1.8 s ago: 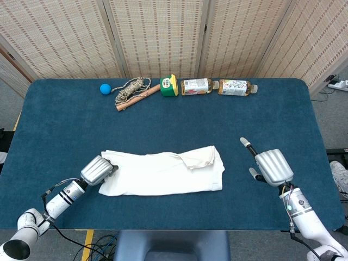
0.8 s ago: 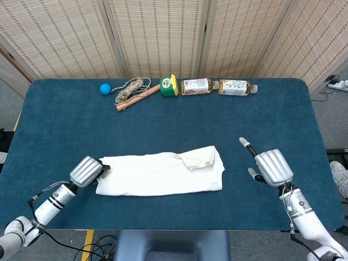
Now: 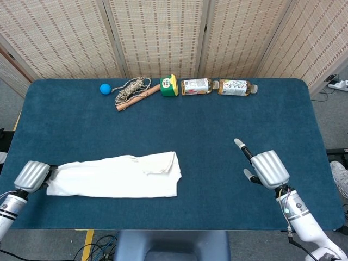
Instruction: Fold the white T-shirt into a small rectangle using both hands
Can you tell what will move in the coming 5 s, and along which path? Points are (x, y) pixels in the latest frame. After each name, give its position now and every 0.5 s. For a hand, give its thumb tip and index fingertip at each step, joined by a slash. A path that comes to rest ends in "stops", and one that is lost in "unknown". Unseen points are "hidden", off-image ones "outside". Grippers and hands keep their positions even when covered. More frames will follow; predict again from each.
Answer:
white T-shirt: (116, 177) (104, 177) (121, 176) (131, 176) (134, 176) (135, 176) stops
left robot hand: (50, 177)/(57, 169) (42, 181)/(50, 167) (90, 171)/(96, 162) (121, 169)/(126, 160) (139, 174)/(145, 165) (153, 178)/(161, 169) (155, 179)/(170, 154) (143, 177)/(159, 146) (145, 171)/(160, 138) (148, 165)/(159, 130) (140, 176)/(154, 144)
right robot hand: (245, 170)/(235, 140) (248, 171)/(240, 140) (255, 170)/(249, 139) (259, 170)/(254, 138) (264, 171)/(259, 138) (268, 171)/(264, 139) stops

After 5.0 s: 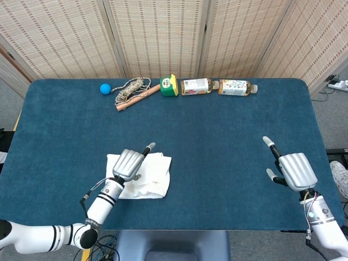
left robot hand: (140, 176)/(154, 144) (136, 185)/(153, 154) (137, 185)/(154, 154) (139, 183)/(155, 153) (136, 186)/(152, 158) (137, 185)/(150, 161) (142, 181)/(152, 163) (145, 177)/(154, 161) (146, 168)/(156, 144) (144, 165)/(151, 132) (149, 161)/(158, 129)
right robot hand: (268, 170)/(264, 137) (268, 170)/(265, 138) (269, 170)/(266, 138) (270, 170)/(268, 138) (270, 170)/(267, 138) (271, 170)/(268, 138) (272, 170)/(269, 137) (272, 169)/(270, 137) (273, 169)/(272, 136) (275, 169)/(274, 136) (276, 169)/(276, 136)

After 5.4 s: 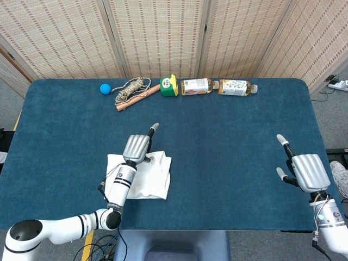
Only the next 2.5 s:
left robot hand: (153, 158)/(158, 124) (139, 166)/(146, 132) (147, 186)/(161, 155) (155, 195)/(171, 167) (123, 190)/(129, 158) (80, 182)/(74, 146)
right robot hand: (278, 169)/(278, 135) (276, 168)/(276, 135) (275, 169)/(275, 136) (277, 169)/(277, 136) (281, 171)/(279, 141) (285, 173)/(281, 147)

